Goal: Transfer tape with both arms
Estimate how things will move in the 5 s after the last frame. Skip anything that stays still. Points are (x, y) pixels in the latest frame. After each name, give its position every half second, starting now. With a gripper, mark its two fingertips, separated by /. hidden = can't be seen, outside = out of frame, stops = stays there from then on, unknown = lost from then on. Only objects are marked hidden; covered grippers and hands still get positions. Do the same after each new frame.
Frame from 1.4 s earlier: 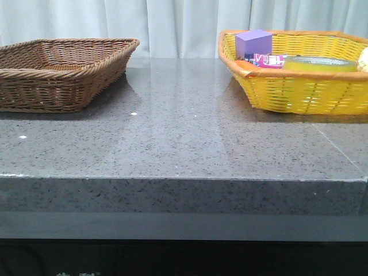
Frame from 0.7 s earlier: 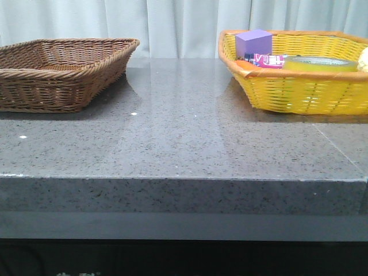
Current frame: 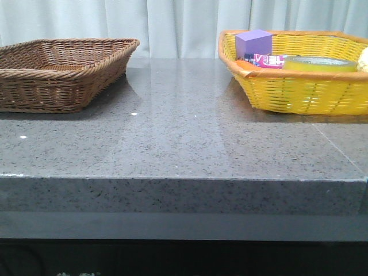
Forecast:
yellow tape roll: (320, 72) (320, 72) (320, 72) (320, 72) (320, 72) (320, 71) (320, 71) (320, 66) (301, 27) (226, 48) (170, 99)
pale bread roll: (366, 62) (366, 62) (366, 62) (366, 62) (366, 62) (366, 63) (365, 64) (365, 62) (357, 57) (335, 58) (320, 63)
robot's right gripper: outside outside outside outside outside (281, 41)/(315, 44) (280, 63)/(298, 64) (283, 63)/(295, 64) outside (173, 0)/(187, 4) (124, 97)/(140, 96)

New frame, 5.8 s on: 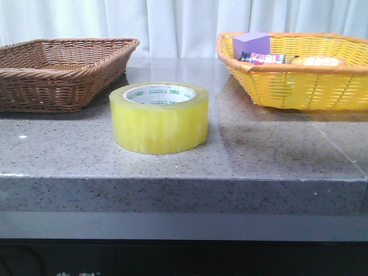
yellow tape roll: (160, 118) (160, 118) (160, 118) (160, 118) (160, 118) (160, 118) (160, 118) (172, 104) (124, 44) (67, 24) (37, 58)
robot's left gripper: outside outside outside outside outside/(24, 45) (100, 97)/(147, 86) (117, 110)/(155, 100) (131, 104)/(143, 101) (121, 4)/(132, 0) (7, 3)/(18, 2) (0, 44)/(21, 43)

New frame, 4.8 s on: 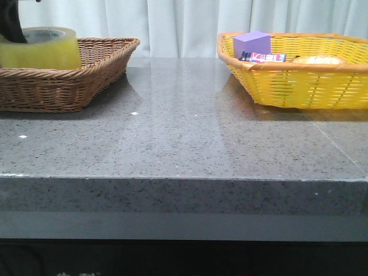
yellow tape roll: (39, 51) (35, 69) stops
robot's left gripper: (3, 44)/(15, 43) outside/(13, 14) outside outside stops

